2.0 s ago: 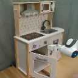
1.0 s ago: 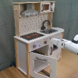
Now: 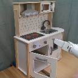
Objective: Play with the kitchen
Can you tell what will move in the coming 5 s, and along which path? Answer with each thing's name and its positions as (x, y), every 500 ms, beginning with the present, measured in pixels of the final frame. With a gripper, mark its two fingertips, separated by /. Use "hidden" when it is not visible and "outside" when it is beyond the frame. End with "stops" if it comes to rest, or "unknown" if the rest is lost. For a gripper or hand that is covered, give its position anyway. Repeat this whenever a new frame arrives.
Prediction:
gripper: (53, 39)/(57, 40) (54, 40)/(57, 43) (54, 43)/(56, 45) (54, 45)/(55, 48) (54, 47)/(54, 51) (53, 50)/(53, 55) (52, 54)/(52, 59) (51, 57)/(51, 63) (50, 61)/(50, 67) (48, 63)/(48, 71) (44, 65)/(45, 72)

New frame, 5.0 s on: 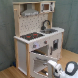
white oven door with window: (43, 68) (43, 68) (43, 68) (43, 67) (44, 66) (42, 64) (41, 61) (39, 60) stops
gripper: (44, 65)/(45, 72) (45, 68)/(47, 75) (45, 67)/(46, 73) (46, 65)/(47, 71) (48, 62)/(49, 69) (48, 57)/(48, 63) (46, 51)/(46, 57) (45, 49)/(46, 55) (47, 49)/(47, 56) (48, 49)/(48, 55) (48, 47)/(49, 53)

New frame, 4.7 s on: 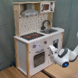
gripper: (48, 48)/(49, 54) (48, 47)/(49, 53) (47, 46)/(49, 51) (46, 44)/(47, 49) (43, 43)/(44, 47) (41, 43)/(42, 48) (39, 44)/(39, 49) (37, 44)/(37, 50) (35, 44)/(35, 50) (34, 44)/(35, 49) (34, 46)/(34, 46)

